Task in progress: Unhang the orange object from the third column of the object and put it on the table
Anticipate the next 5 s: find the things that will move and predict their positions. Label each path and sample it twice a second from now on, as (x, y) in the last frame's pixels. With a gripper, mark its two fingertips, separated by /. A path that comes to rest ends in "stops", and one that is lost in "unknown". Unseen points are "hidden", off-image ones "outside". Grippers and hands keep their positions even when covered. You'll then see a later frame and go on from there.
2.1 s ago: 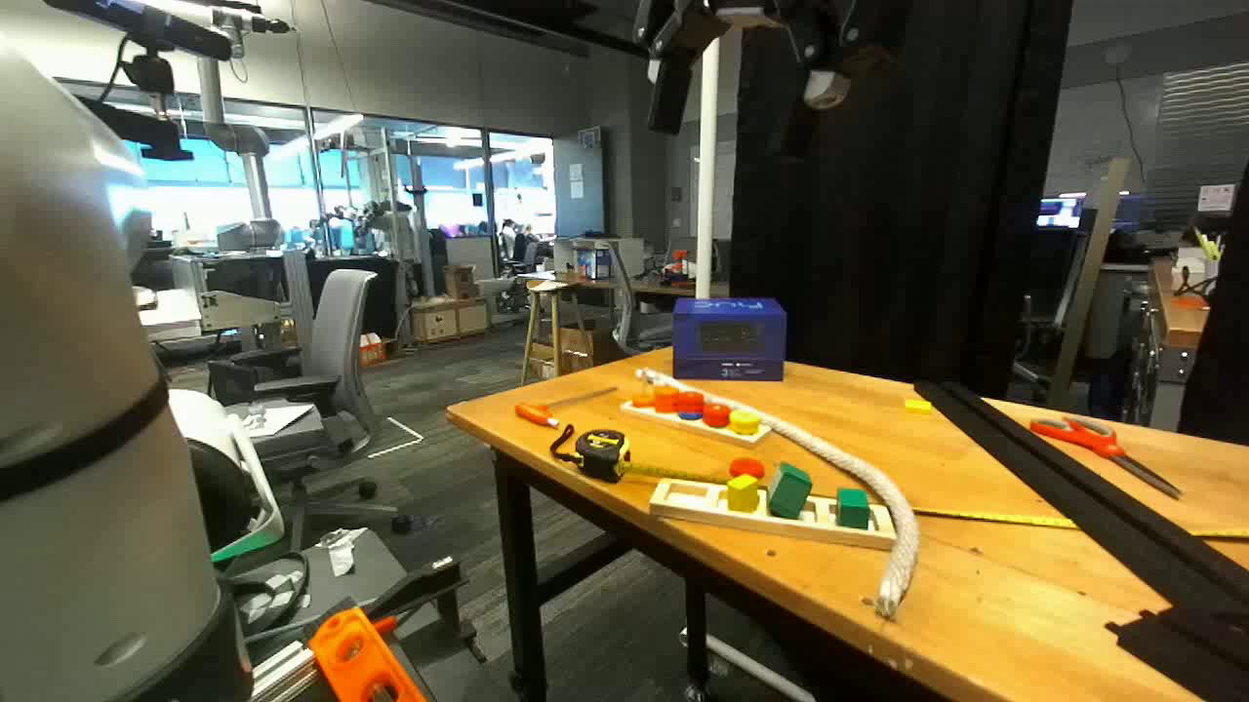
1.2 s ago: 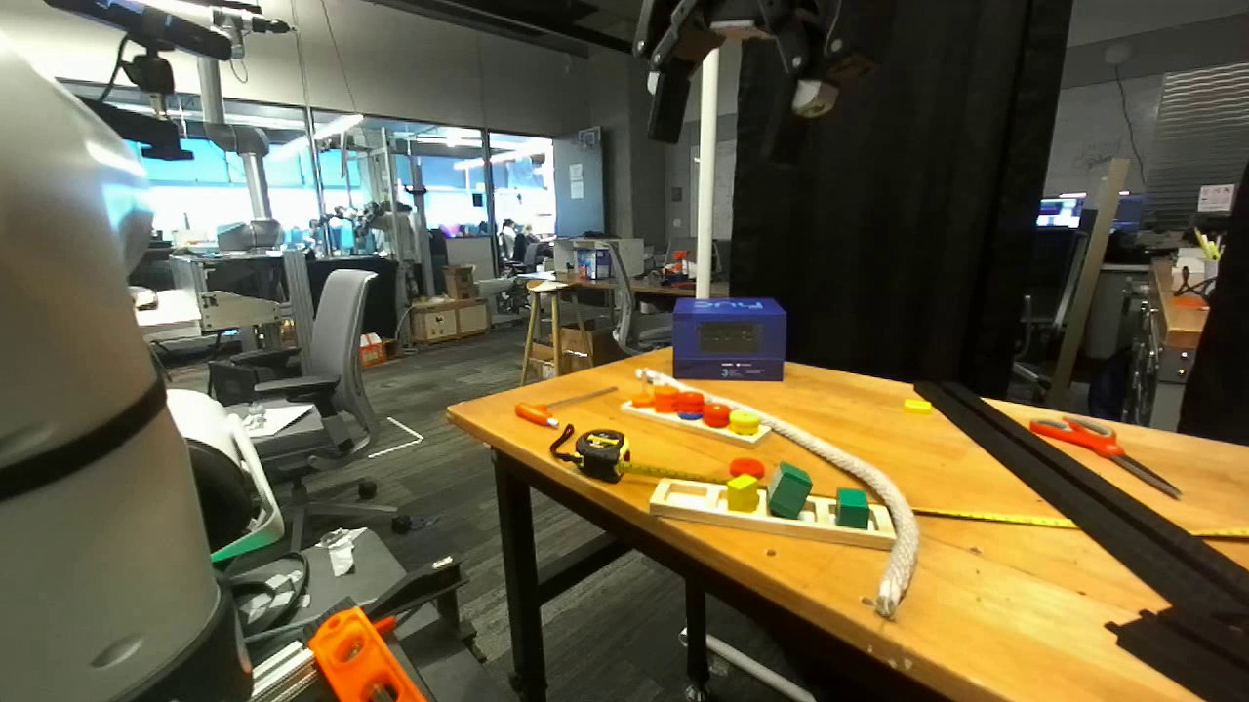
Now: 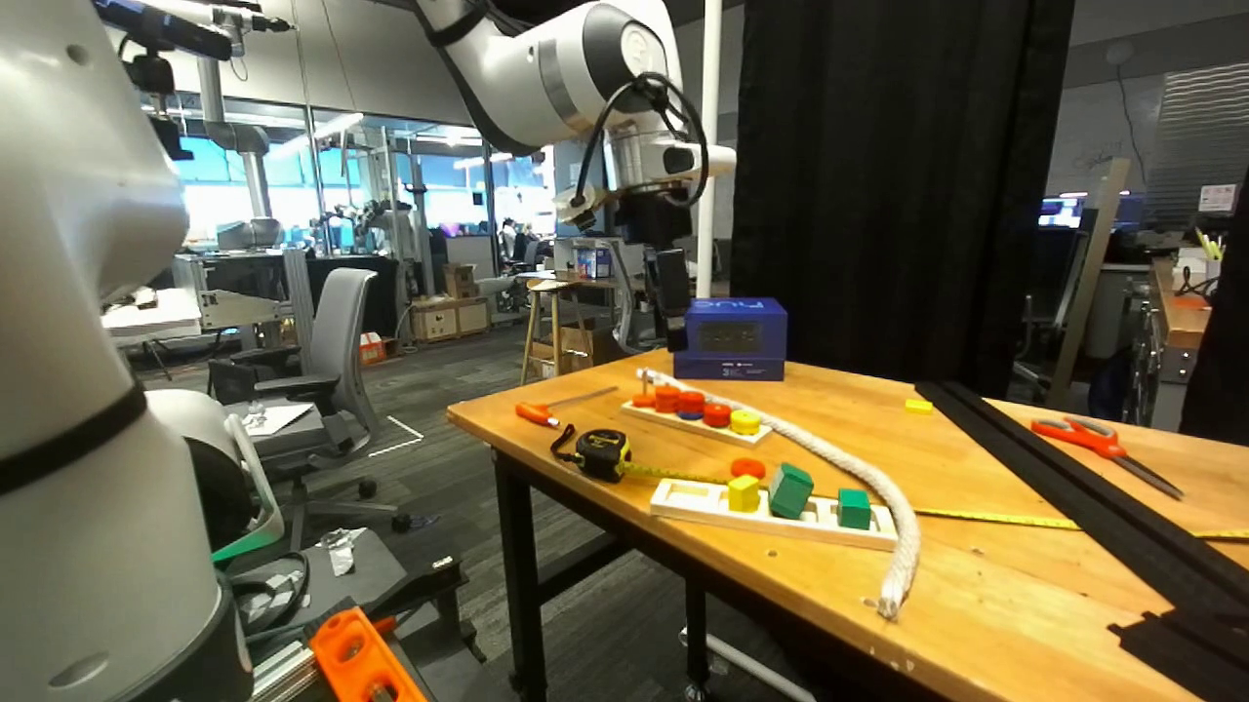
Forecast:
gripper: (679, 349)/(666, 336) (674, 350)/(680, 338) (678, 363)/(696, 344) (687, 375)/(709, 353) (674, 389)/(700, 368) (677, 392)/(706, 371) (676, 397)/(706, 377) (676, 401)/(706, 382) (685, 403)/(699, 393) (685, 399)/(698, 390) (690, 387)/(702, 378)

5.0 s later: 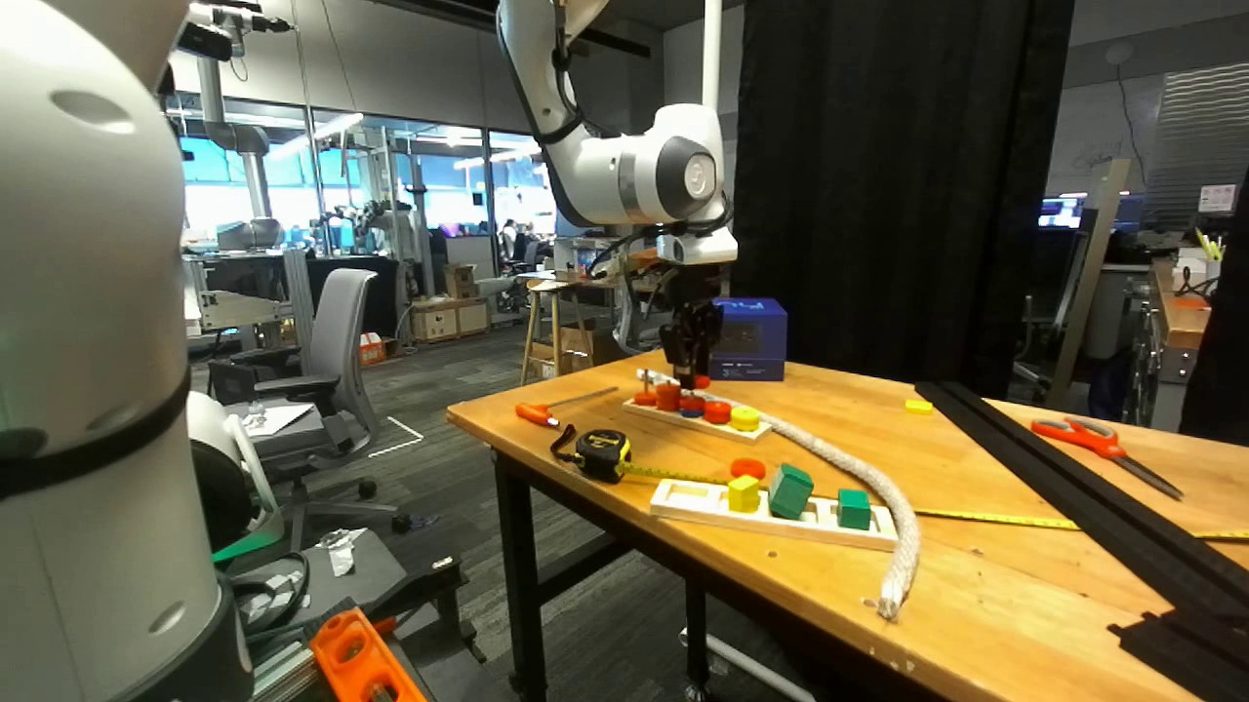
orange ring: (695, 382) (718, 387) (714, 407) (702, 433) (696, 434) (694, 446) stops
gripper: (690, 387)/(702, 378) (713, 392)/(725, 383) (707, 412)/(722, 403) (694, 437)/(710, 428) (689, 438)/(704, 426) (685, 446)/(702, 434) (678, 443)/(706, 420) (642, 322)/(651, 324) (656, 242)/(629, 255) (688, 154)/(625, 175) (699, 169)/(624, 179)

